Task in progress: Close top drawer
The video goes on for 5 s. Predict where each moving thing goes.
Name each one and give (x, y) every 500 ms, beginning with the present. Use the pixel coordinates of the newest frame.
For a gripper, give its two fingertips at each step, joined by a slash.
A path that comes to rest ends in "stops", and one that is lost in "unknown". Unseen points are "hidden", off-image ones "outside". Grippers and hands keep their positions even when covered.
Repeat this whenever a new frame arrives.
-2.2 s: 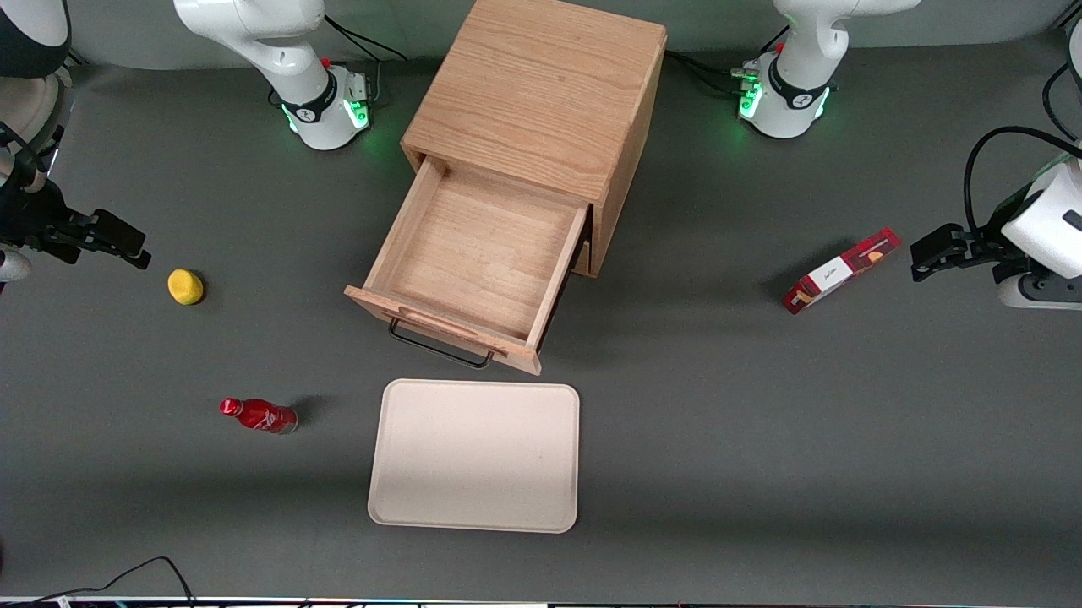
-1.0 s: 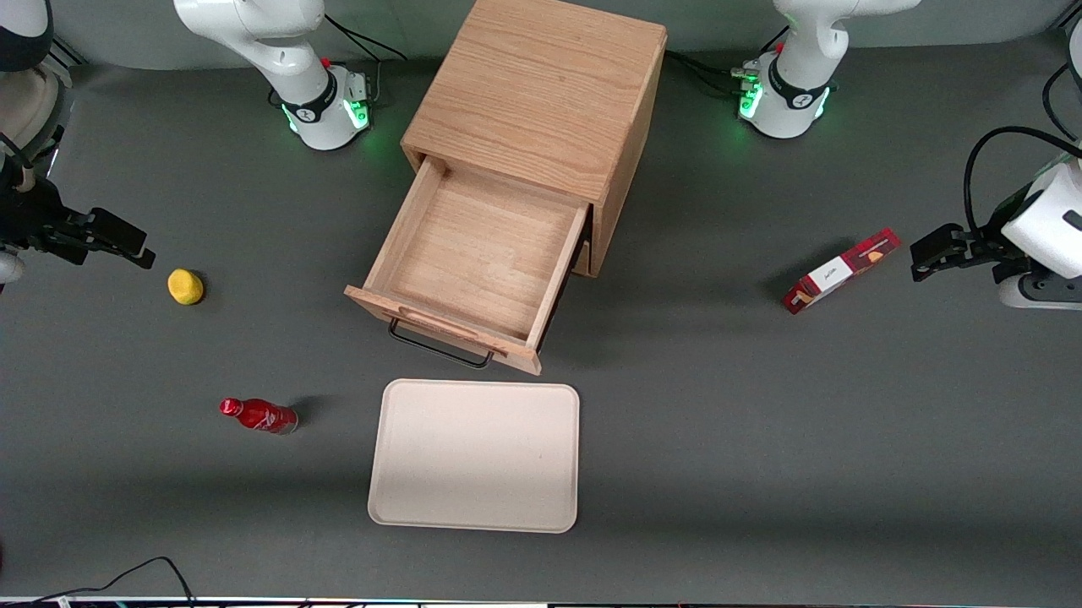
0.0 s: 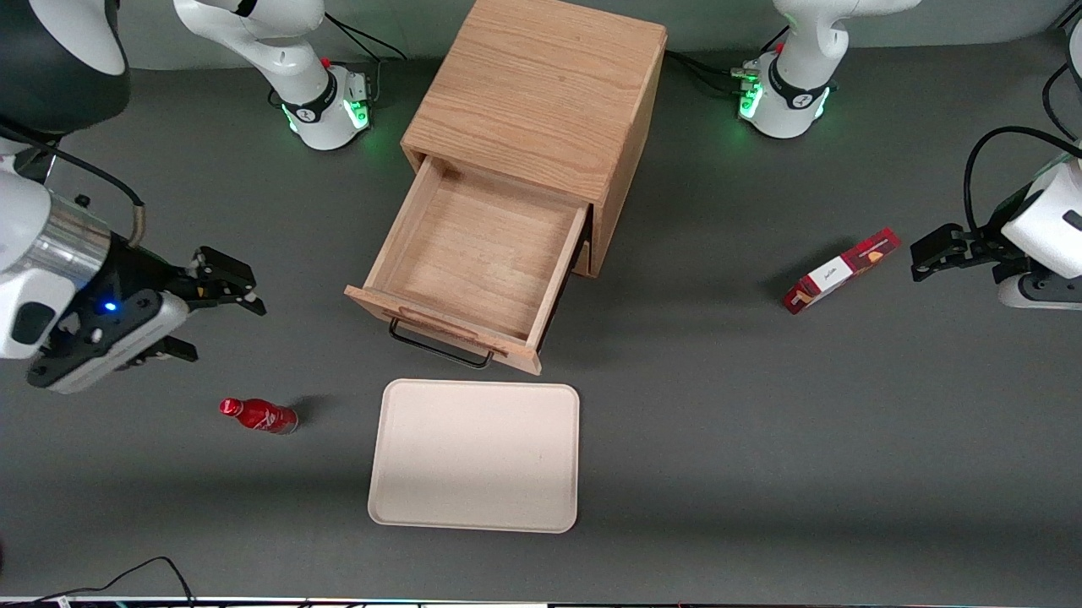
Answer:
wooden top drawer: (475, 260) (475, 260) (475, 260) (475, 260) (475, 260) (475, 260) (475, 260) (477, 256) (483, 239) (490, 222) (497, 204)
gripper: (200, 354)/(262, 311) (318, 368)/(363, 313) (357, 394)/(389, 339) (372, 399)/(403, 342) (393, 404)/(419, 351) (403, 396)/(427, 346) (408, 391)/(431, 341) (412, 391)/(434, 341) (423, 382)/(446, 333) (440, 355)/(462, 307) (441, 324)/(462, 276)

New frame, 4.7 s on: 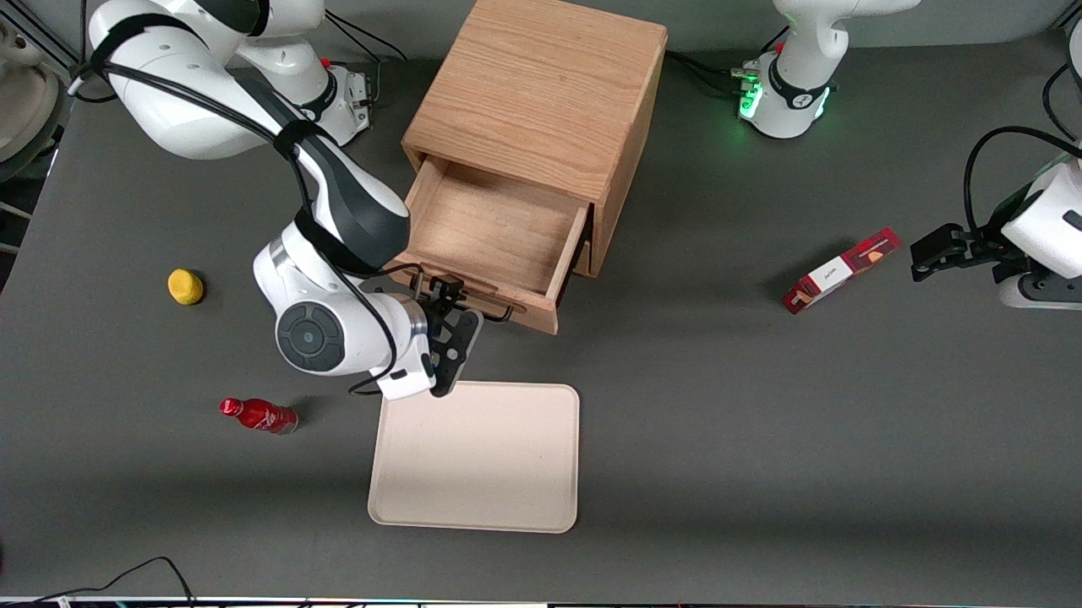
wooden top drawer: (492, 216) (499, 198) (506, 180) (514, 160) (522, 140) (528, 125) stops
gripper: (439, 346)/(460, 297) (444, 319)/(464, 271) (451, 306)/(473, 259) (463, 287)/(484, 240) (475, 272)/(497, 226) (483, 252)/(505, 205) (481, 250)/(504, 204) (481, 248)/(504, 202) (479, 249)/(503, 203) (455, 222)/(486, 170) (277, 139)/(339, 100)

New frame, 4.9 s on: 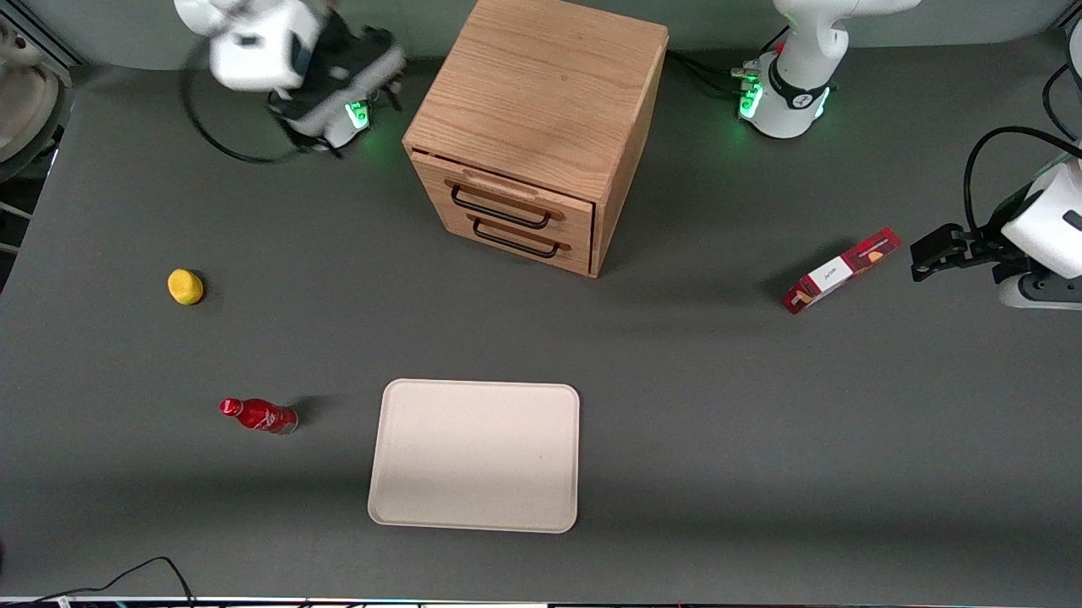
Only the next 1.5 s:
gripper: (333, 151)/(388, 108) (157, 171)/(223, 147) (131, 220)/(191, 210) (104, 232)/(165, 229)

